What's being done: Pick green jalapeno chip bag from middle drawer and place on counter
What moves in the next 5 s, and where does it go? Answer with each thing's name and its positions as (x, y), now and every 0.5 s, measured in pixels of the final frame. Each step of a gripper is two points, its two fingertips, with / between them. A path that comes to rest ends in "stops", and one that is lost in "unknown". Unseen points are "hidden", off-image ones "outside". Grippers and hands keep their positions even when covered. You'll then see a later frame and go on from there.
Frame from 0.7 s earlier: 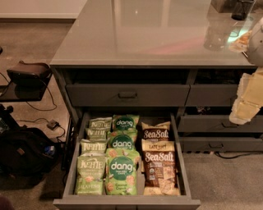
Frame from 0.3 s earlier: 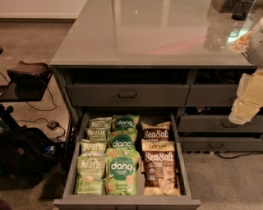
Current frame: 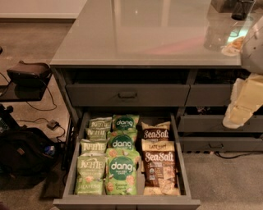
robot gripper: (223, 51)/(229, 126) (199, 69)/(202, 142) (173, 75)/(172, 140) (147, 78)/(146, 133) (125, 86)/(129, 134) (115, 99)/(124, 144) (106, 112)/(119, 154) (99, 117)/(113, 157) (91, 127)/(105, 168) (83, 139)/(96, 179) (81, 145)/(92, 185)

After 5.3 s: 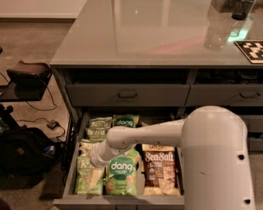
green jalapeno chip bag: (90, 174) (90, 174) (90, 174) (90, 177) (89, 180) (89, 183) (88, 186) (88, 188) (87, 186) (83, 171) (89, 151)
gray drawer with chip bags: (127, 160) (127, 160) (127, 160) (127, 162) (127, 165) stops
robot gripper: (81, 148)/(90, 189) (81, 153)/(90, 192) (83, 156)/(88, 189) (84, 159)/(91, 193) (85, 163)/(93, 197) (84, 166)/(94, 199) (80, 171)/(90, 195) (83, 178)/(88, 192) (85, 177)/(87, 187) (84, 161)/(87, 172) (95, 139)/(97, 151)

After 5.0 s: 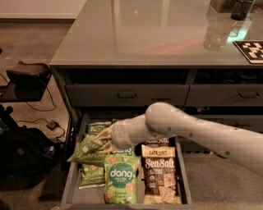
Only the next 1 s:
green jalapeno chip bag: (89, 151) (103, 131) (114, 114)
robot gripper: (95, 139)/(97, 151) (111, 117)/(112, 130) (122, 98)/(123, 111)

